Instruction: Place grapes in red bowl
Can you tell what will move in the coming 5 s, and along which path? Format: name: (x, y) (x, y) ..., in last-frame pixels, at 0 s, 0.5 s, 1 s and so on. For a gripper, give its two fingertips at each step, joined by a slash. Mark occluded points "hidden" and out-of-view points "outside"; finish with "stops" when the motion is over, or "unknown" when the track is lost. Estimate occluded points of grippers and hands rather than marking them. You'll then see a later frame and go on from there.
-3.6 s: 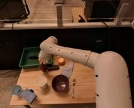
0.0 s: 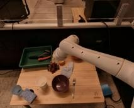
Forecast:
bunch of dark red grapes: (53, 68) (54, 69) (55, 67) (59, 62) (61, 60) (65, 57) (70, 54) (74, 52) (77, 52) (79, 51) (79, 53)
robot's right gripper: (54, 62)/(53, 62) (56, 64)/(55, 63) (57, 61)/(56, 60) (58, 57)/(58, 56) (59, 54)/(59, 54) (65, 51)/(64, 51) (71, 48)/(70, 47) (77, 46)/(76, 46) (80, 48)/(75, 45) (86, 47)/(75, 41) (86, 47)/(75, 40)

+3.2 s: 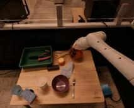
bunch of dark red grapes: (72, 53) (75, 52) (78, 52) (79, 52) (78, 53) stops
robot's right gripper: (74, 47)/(73, 47) (77, 46)/(76, 46) (83, 48)/(76, 44) (86, 47)/(75, 41) stops

